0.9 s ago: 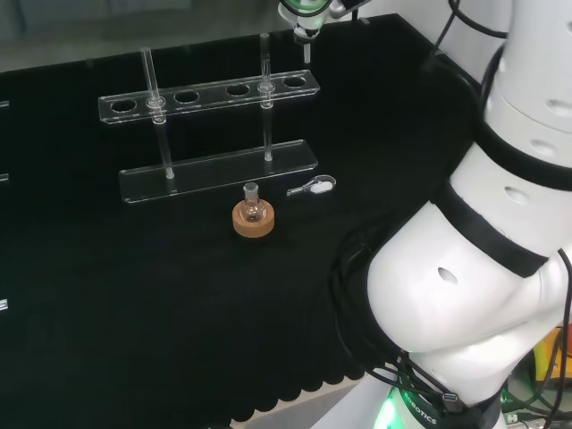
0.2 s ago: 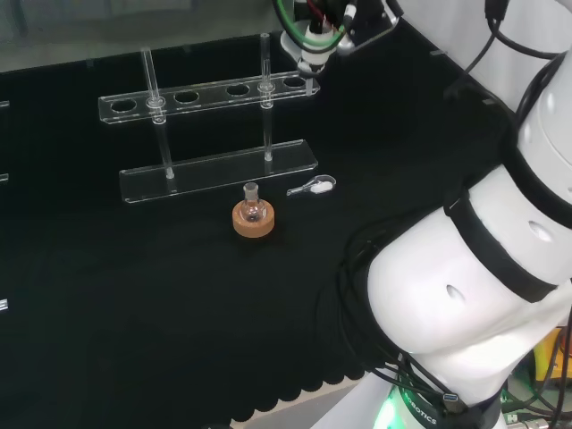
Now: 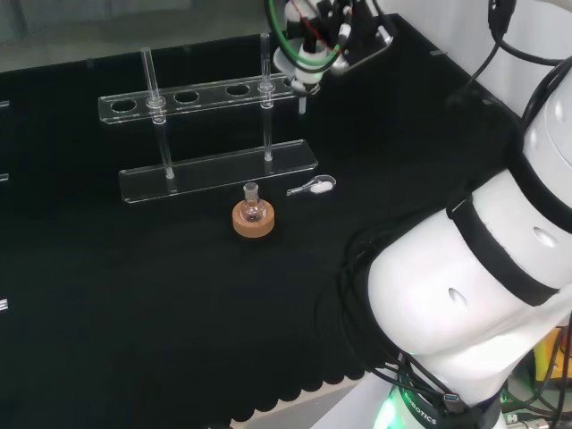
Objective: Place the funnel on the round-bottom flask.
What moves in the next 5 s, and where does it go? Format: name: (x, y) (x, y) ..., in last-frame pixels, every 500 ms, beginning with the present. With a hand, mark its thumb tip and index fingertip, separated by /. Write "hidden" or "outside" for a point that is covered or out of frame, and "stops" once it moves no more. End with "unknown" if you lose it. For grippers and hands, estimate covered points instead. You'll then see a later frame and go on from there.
translucent plastic funnel: (299, 72) (270, 99) (251, 128) (247, 136) (246, 144) (248, 151) (248, 154) (248, 157) (248, 160) (248, 163) (248, 166)
white and black robot hand: (301, 92)/(298, 64) (273, 119)/(270, 91) (253, 147)/(251, 119) (250, 152)/(247, 126) (248, 159)/(246, 133) (250, 167)/(248, 140) (251, 169)/(249, 143) (251, 172)/(249, 145) (251, 176)/(249, 148) (250, 179)/(249, 151) (250, 182)/(248, 153)

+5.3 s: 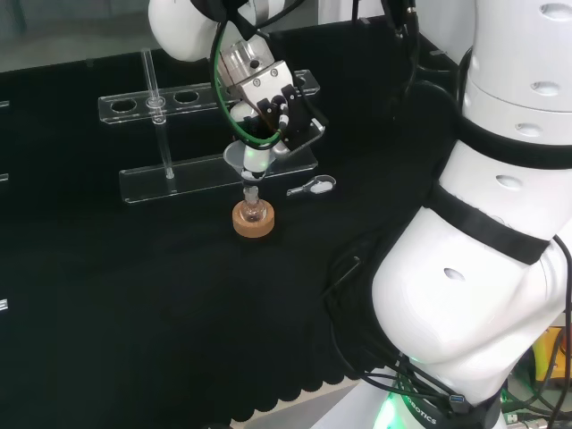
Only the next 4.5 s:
white and black robot hand: (250, 182)/(248, 153) (253, 180)/(247, 148) (264, 178)/(248, 140) (260, 180)/(241, 139) (253, 183)/(231, 140) (253, 185)/(231, 141) (254, 183)/(230, 139) (250, 185)/(225, 138) (246, 185)/(224, 133) (245, 182)/(223, 127)

